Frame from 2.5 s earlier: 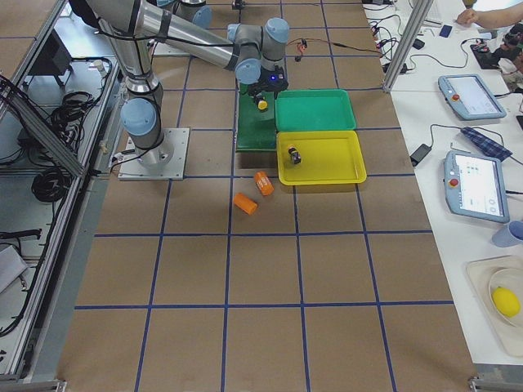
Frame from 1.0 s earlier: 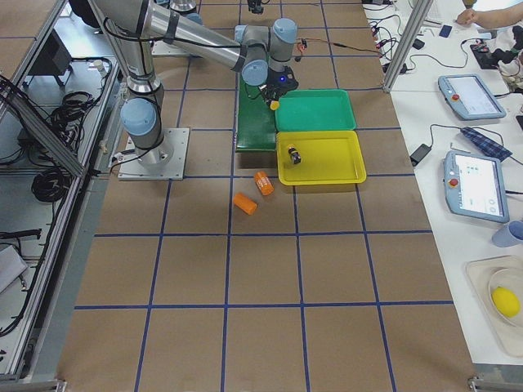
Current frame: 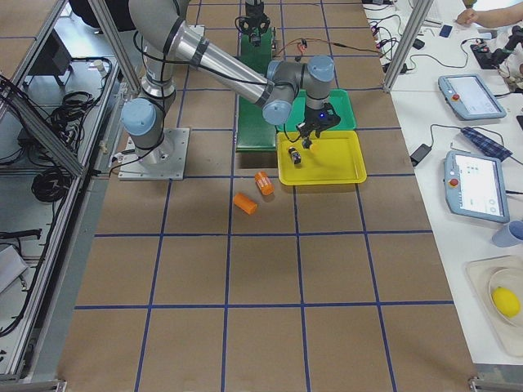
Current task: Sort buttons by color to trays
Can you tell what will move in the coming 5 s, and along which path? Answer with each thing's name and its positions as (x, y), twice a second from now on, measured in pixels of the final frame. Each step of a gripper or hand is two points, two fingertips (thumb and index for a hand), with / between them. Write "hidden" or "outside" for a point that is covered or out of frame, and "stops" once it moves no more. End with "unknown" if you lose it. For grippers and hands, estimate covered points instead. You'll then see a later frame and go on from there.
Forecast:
green-capped push button: (255, 38) (256, 60) (257, 81) (257, 95) (257, 97) (257, 99) (257, 102) (257, 104) (258, 106) (263, 107) (290, 107)
robot's left gripper: (259, 42)/(250, 42) (258, 47)/(249, 47) (260, 48)/(243, 49) (263, 32)/(244, 34) (271, 0)/(256, 7) outside outside stops
robot's right gripper: (316, 138)/(308, 141) (316, 125)/(295, 132) (283, 103)/(262, 109) (269, 100)/(247, 106) (276, 94)/(255, 100) (275, 96)/(254, 100) (273, 98)/(253, 101) (272, 100)/(252, 103) (270, 104)/(251, 107) (267, 106)/(258, 107) (291, 101)/(282, 104)

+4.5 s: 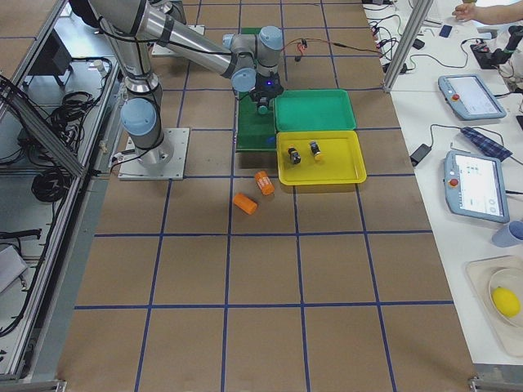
green-capped push button: (262, 107) (289, 107) (309, 109) (309, 116) stops
green-capped push button: hidden hidden (255, 79) (254, 80) (255, 84) (255, 88) (255, 90) (256, 93) (259, 94) (262, 95) (275, 95)
person's hand: (461, 6)/(455, 11) (459, 7)/(453, 12) (458, 7)/(452, 13) (458, 7)/(450, 14) (459, 6)/(452, 13) (460, 6)/(454, 12) (469, 8)/(465, 15) stops
robot's right gripper: (266, 106)/(258, 107) (289, 101)/(281, 104) (315, 105)/(304, 109) (312, 91)/(293, 97) (290, 85)/(268, 88) (274, 93)/(253, 95) (271, 92)/(251, 95) (268, 96)/(249, 98) (267, 98)/(248, 100) (265, 100)/(252, 101) (277, 95)/(268, 97)

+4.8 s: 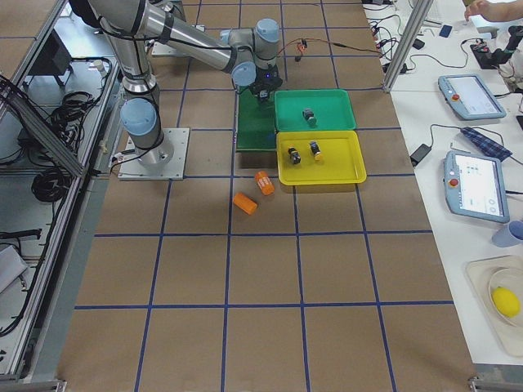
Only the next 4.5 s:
green-capped push button: (263, 96) (290, 94) (294, 100) (293, 107) stops
robot's right gripper: (267, 99)/(258, 100) (293, 94)/(285, 97) (307, 105)/(298, 109) (312, 96)/(294, 104) (290, 75)/(274, 87) (263, 63)/(258, 78) (260, 54)/(256, 72) (256, 61)/(253, 77) (261, 62)/(259, 78) (261, 63)/(258, 79)

